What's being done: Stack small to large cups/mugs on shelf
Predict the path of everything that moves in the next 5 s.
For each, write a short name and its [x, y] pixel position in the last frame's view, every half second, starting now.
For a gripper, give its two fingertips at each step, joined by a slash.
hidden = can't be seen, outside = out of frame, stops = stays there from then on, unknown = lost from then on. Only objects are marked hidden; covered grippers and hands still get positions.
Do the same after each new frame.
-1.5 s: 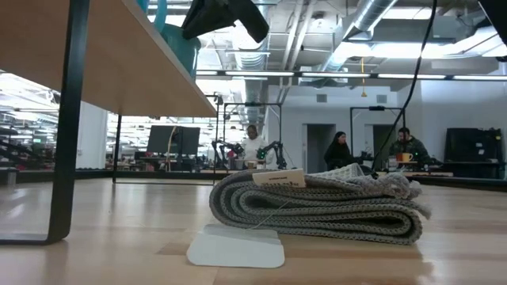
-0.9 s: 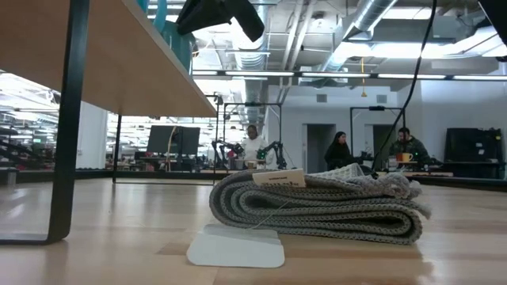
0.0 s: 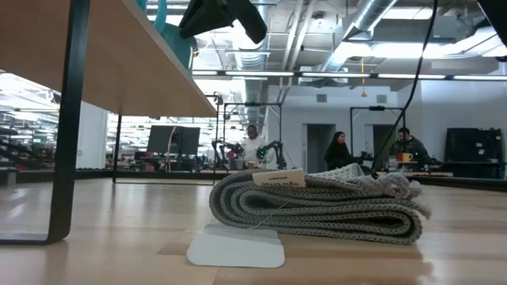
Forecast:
robot's left gripper: [98, 31]/[101, 25] [97, 31]/[100, 25] [96, 31]/[99, 26] [96, 31]/[99, 26] [96, 31]/[99, 26] [96, 32]/[99, 26] [95, 32]/[98, 26] [95, 32]/[98, 26] [103, 29]/[106, 24] [106, 27]/[107, 23] [93, 17]/[93, 14]
robot's right gripper: [183, 36]/[181, 32] [190, 46]/[187, 42] [194, 51]/[191, 47] [194, 51]/[190, 48] [198, 57]/[190, 47] [193, 51]/[184, 38] [198, 54]/[190, 41] [206, 43]/[201, 33] outside outside outside

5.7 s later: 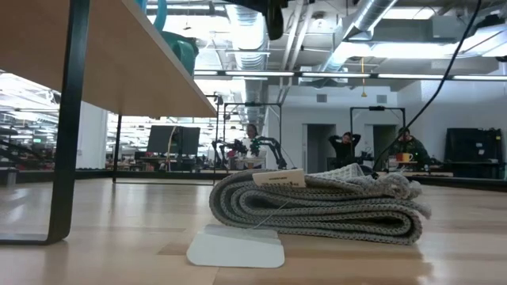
dark teal mug: [172, 57] [172, 57] [172, 57] [172, 57] [172, 57] [172, 57] [172, 57] [172, 57] [171, 57] [163, 59] [156, 61]
robot's right gripper: outside outside [182, 14]/[182, 14] [183, 17]/[183, 18] [184, 21]/[184, 22] [181, 12]/[181, 12] [180, 9]/[180, 9] [188, 33]/[188, 34] [193, 45]/[193, 45] [165, 67]/[165, 67] [169, 61]/[169, 61]

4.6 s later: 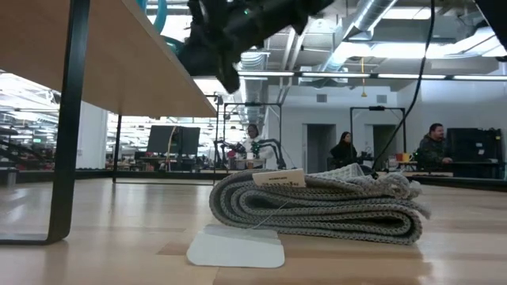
robot's left gripper: [92, 20]/[92, 17] [90, 19]/[89, 16] [90, 19]/[89, 16] [90, 19]/[89, 16] [90, 22]/[89, 19] [89, 26]/[88, 23] [91, 36]/[91, 34] [95, 19]/[94, 17] outside [115, 4]/[115, 4] [134, 40]/[134, 40]
robot's right gripper: [165, 74]/[165, 74] [164, 52]/[164, 52] [168, 56]/[168, 56] [185, 75]/[186, 75] [188, 77]/[188, 78] [222, 46]/[222, 47] [248, 27]/[249, 28] [300, 11]/[301, 12] [337, 15]/[337, 16] [337, 27]/[337, 28] [339, 36]/[339, 38]

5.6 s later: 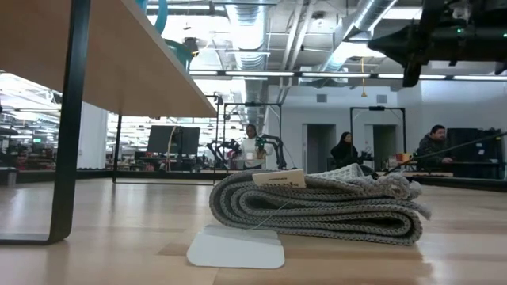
robot's left gripper: [149, 57]/[149, 57] [147, 59]/[147, 59] [138, 54]/[138, 54] [124, 43]/[124, 43] [118, 58]/[118, 58] [124, 41]/[124, 41] [131, 64]/[131, 64] [131, 66]/[131, 66] [136, 83]/[136, 83] [140, 87]/[140, 87] [140, 88]/[140, 88]
robot's right gripper: [367, 43]/[367, 44] [369, 46]/[369, 47] [369, 47]/[369, 47] [369, 47]/[369, 48] [369, 46]/[369, 46] [369, 44]/[369, 45] [374, 43]/[374, 44] [375, 44]/[375, 45] [377, 58]/[377, 59] [377, 59]/[377, 59] [374, 78]/[374, 80]

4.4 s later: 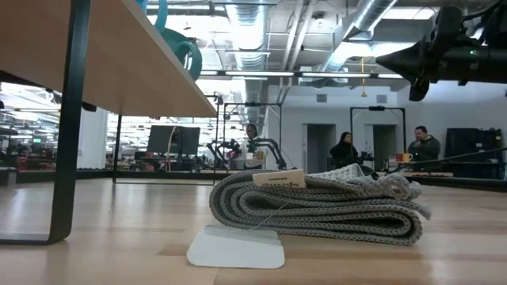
robot's right gripper: [377, 59]/[377, 59] [374, 78]/[374, 80] [374, 83]/[374, 85] [380, 94]/[380, 95] [386, 86]/[386, 87] [384, 92]/[384, 94] stops

